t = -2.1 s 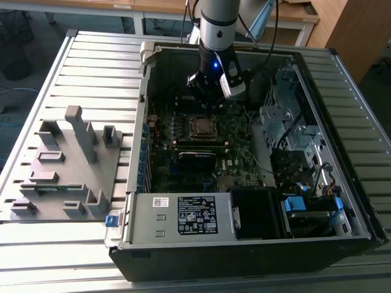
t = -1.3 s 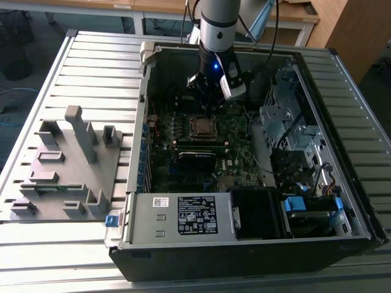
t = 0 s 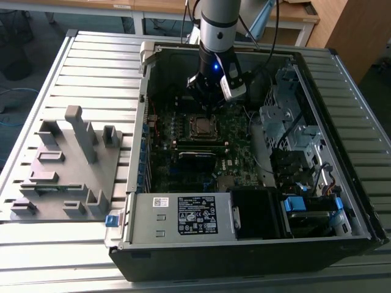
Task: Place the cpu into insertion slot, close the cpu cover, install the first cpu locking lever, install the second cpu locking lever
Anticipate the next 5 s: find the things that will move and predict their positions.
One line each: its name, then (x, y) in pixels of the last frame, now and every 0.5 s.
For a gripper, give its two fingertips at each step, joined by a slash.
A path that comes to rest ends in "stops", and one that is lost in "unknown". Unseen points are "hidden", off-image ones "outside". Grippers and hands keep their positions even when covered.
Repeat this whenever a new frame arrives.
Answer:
black robot gripper: (207, 119)/(210, 119) (207, 119)/(210, 119) (208, 119)/(211, 119) (208, 120)/(211, 120) (207, 122)/(210, 122) (207, 125)/(210, 125) (207, 127)/(210, 127) (206, 129)/(209, 129) (205, 130)/(208, 130) (203, 132)/(207, 132) (202, 133)/(205, 133)

